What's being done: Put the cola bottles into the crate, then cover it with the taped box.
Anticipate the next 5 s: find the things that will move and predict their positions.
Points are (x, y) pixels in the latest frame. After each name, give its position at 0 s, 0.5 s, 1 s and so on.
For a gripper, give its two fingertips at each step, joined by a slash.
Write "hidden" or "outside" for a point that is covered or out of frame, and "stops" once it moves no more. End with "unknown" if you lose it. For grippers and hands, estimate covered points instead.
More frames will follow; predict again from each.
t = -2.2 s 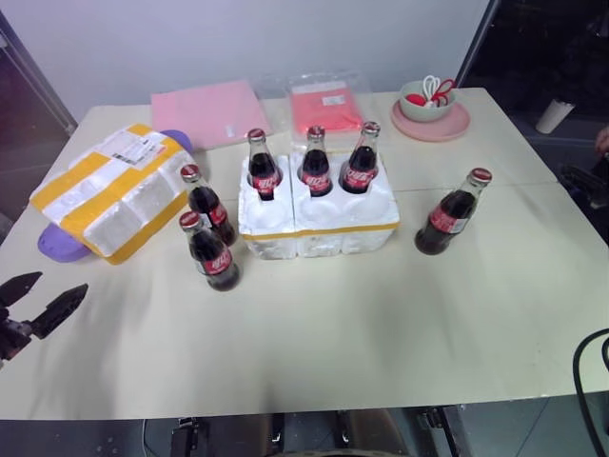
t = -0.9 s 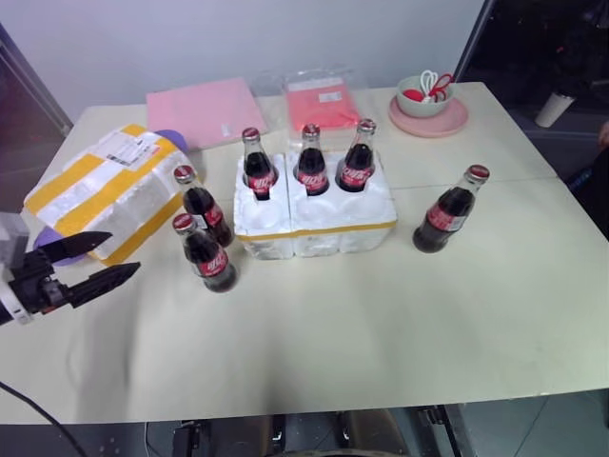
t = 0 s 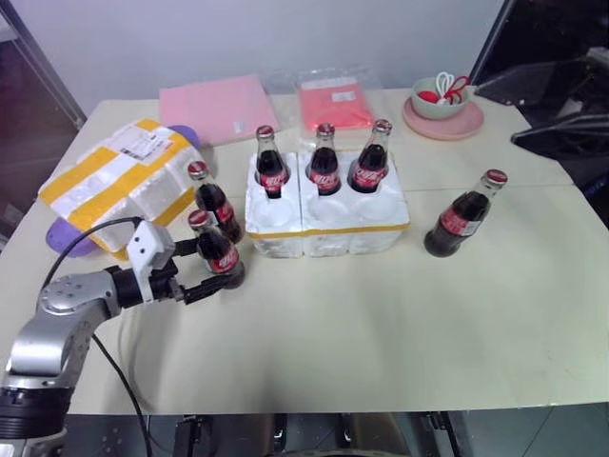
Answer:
glass cola bottle: (217, 250) (217, 250) (229, 191) (278, 171) (326, 168) (334, 184) (336, 192) stops
glass cola bottle: (215, 204) (215, 204) (215, 204) (215, 204) (215, 204) (215, 204) (215, 204) (215, 204) (217, 203) (212, 164) (227, 125)
left gripper: (208, 242)/(234, 276) (210, 246)/(236, 269) (223, 193)/(256, 220) (272, 173)/(302, 199) (320, 166)/(344, 195) (296, 127)/(325, 162) (200, 142)/(233, 174) (179, 177)/(210, 206) (207, 185)/(237, 209) (211, 151)/(242, 171) (229, 116)/(262, 137)
right gripper: (474, 91)/(510, 139) (471, 108)/(499, 152) (468, 122)/(490, 166) (465, 127)/(481, 170) (465, 126)/(474, 168) (462, 121)/(467, 160) (456, 123)/(461, 158) (455, 125)/(457, 161) (455, 129)/(452, 166) (456, 135)/(449, 172) (464, 141)/(454, 178)

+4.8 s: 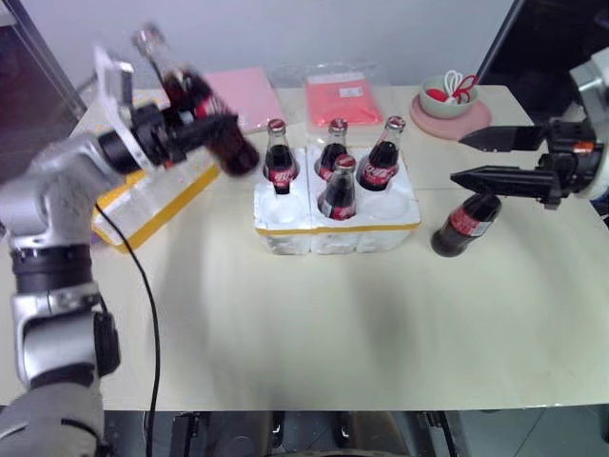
glass cola bottle: (201, 107) (266, 151) (272, 168) (279, 185) (281, 194) stops
glass cola bottle: (462, 215) (462, 215) (462, 215) (462, 215) (462, 215) (462, 215) (462, 215) (473, 200) (445, 148) (406, 172) (389, 187)
left gripper: (207, 97)/(239, 117) (262, 144)/(297, 168) (269, 161)/(301, 188) (277, 178)/(305, 209) (281, 173)/(299, 212) (281, 171)/(290, 213) (281, 169)/(285, 214) (284, 169)/(288, 214) (275, 167)/(284, 210) (266, 162)/(277, 205) (224, 156)/(244, 201)
right gripper: (458, 140)/(450, 177) (473, 144)/(459, 179) (474, 152)/(455, 185) (475, 161)/(452, 192) (486, 171)/(457, 197) (488, 194)/(455, 210) (486, 211)/(449, 218) (479, 200)/(444, 204) (446, 155)/(408, 159) (411, 171)/(374, 184) (434, 148)/(405, 173)

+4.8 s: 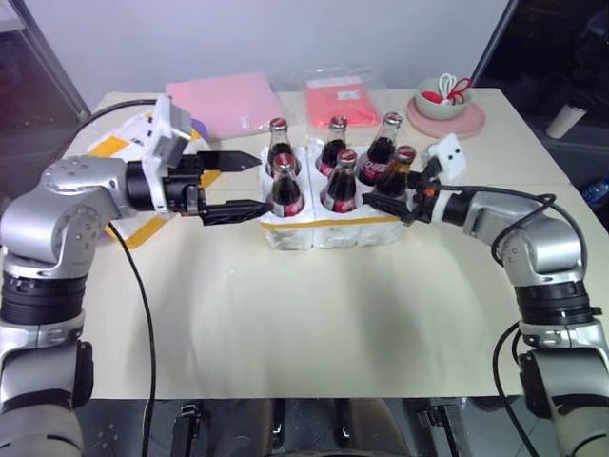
white foam box with yellow tape: (122, 187) (122, 187) (122, 187) (122, 187) (126, 180) (127, 172) (130, 124) (229, 75) (323, 79) (344, 120) (340, 150)
left gripper: (262, 162)/(274, 207) (167, 147)/(199, 193) (86, 190)/(103, 219) (40, 216)/(55, 233) (55, 209)/(71, 225) (68, 210)/(77, 219) (68, 176)/(75, 183) (134, 113)/(140, 123) (204, 89)/(206, 102) (224, 108)/(220, 137) (195, 113)/(209, 156)
right gripper: (396, 175)/(362, 196) (490, 107)/(470, 139) (493, 112)/(477, 147) (496, 115)/(482, 152) (494, 123)/(487, 170) (492, 128)/(487, 177) (496, 127)/(489, 175) (496, 134)/(484, 177) (491, 143)/(477, 182) stops

